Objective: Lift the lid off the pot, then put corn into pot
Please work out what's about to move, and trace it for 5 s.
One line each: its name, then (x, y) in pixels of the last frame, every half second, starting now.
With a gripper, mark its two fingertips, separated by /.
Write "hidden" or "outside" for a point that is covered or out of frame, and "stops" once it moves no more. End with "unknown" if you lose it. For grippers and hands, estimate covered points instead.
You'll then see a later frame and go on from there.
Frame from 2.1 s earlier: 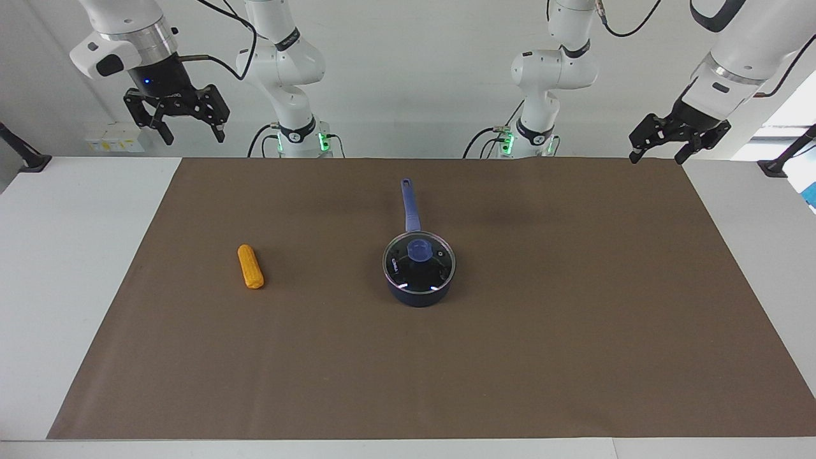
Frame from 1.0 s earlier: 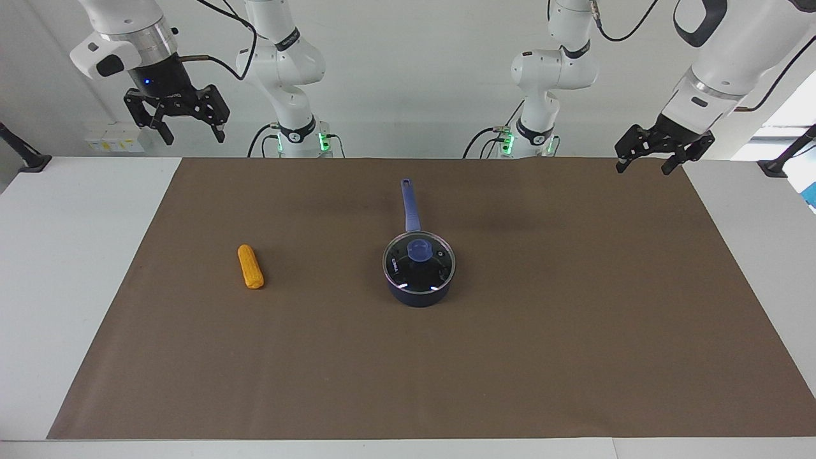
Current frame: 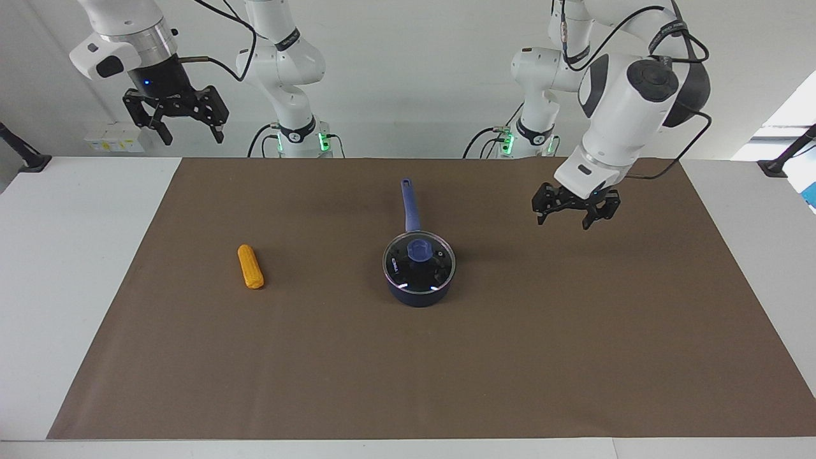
glass lid with blue knob: (420, 261) (420, 261) (420, 261) (420, 261) (420, 261) (425, 261) (434, 264) (497, 275) (552, 278) (593, 279) (615, 293)
robot's left gripper: (542, 222)/(584, 226) (491, 252)/(530, 252) (445, 259)/(483, 257) (408, 251)/(445, 246) (403, 257)/(438, 251) (410, 258)/(432, 254) (428, 261)/(451, 257) (490, 270)/(514, 268) (543, 273)/(567, 272) (597, 274)/(621, 276) (608, 286)/(632, 288)
robot's right gripper: (171, 141)/(219, 140) (171, 141)/(218, 140) (171, 141)/(218, 140) (171, 141)/(219, 140) (178, 153)/(224, 151) (193, 204)/(237, 202) (208, 253)/(249, 247) (223, 280)/(260, 268) (226, 280)/(260, 266) (236, 278)/(256, 270) (236, 280)/(249, 274)

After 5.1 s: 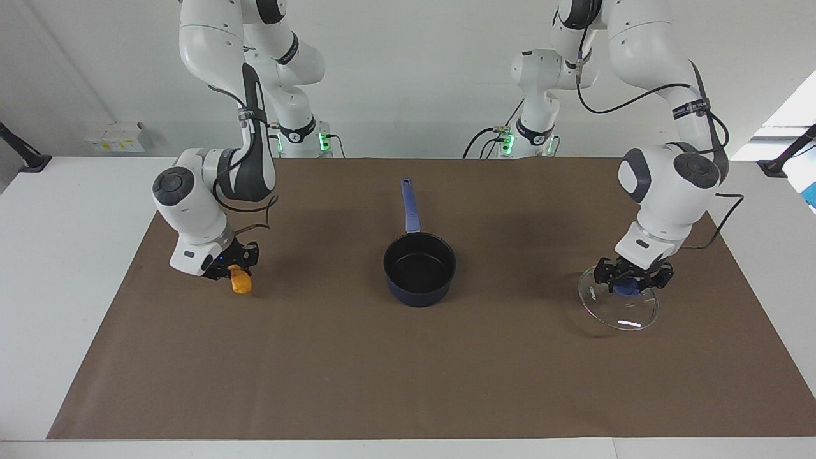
glass lid with blue knob: (618, 296) (629, 310) (625, 328) stops
yellow corn cob: (238, 273) (236, 262) (297, 229) (356, 218) (386, 228) (415, 248) (424, 263) (422, 266) stops
robot's left gripper: (609, 291)/(633, 293) (620, 308)/(644, 310) (615, 328)/(640, 329) (618, 331)/(658, 332) (632, 292)/(673, 294) (644, 231)/(687, 231) (645, 184)/(686, 182) stops
robot's right gripper: (234, 279)/(248, 274) (237, 255)/(252, 251) (285, 235)/(301, 232) (349, 218)/(365, 216) (378, 230)/(394, 228) (411, 252)/(426, 250) (417, 267)/(431, 266) (415, 270)/(429, 269) (406, 273)/(435, 270) (396, 273)/(433, 270) (350, 253)/(391, 251)

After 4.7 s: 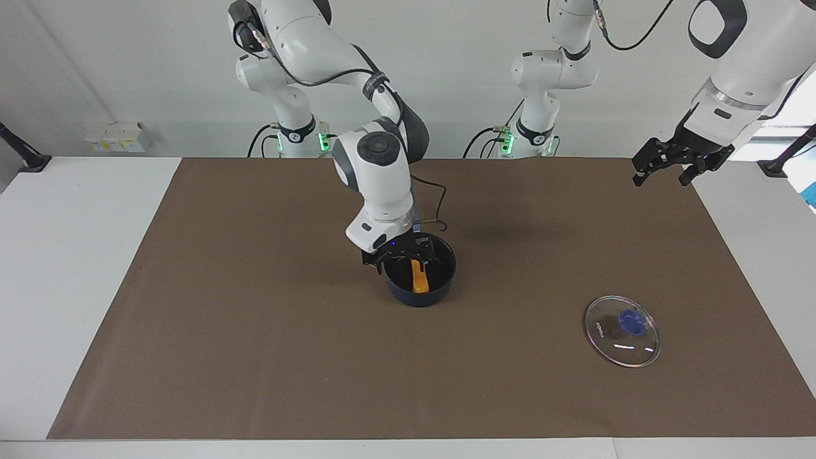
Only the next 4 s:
robot's right gripper: (378, 270)/(417, 268) (327, 235)/(370, 234) (273, 191)/(319, 189) (239, 155)/(287, 155) (204, 125)/(253, 127) (175, 117)/(224, 119) (178, 121)/(226, 122) stops

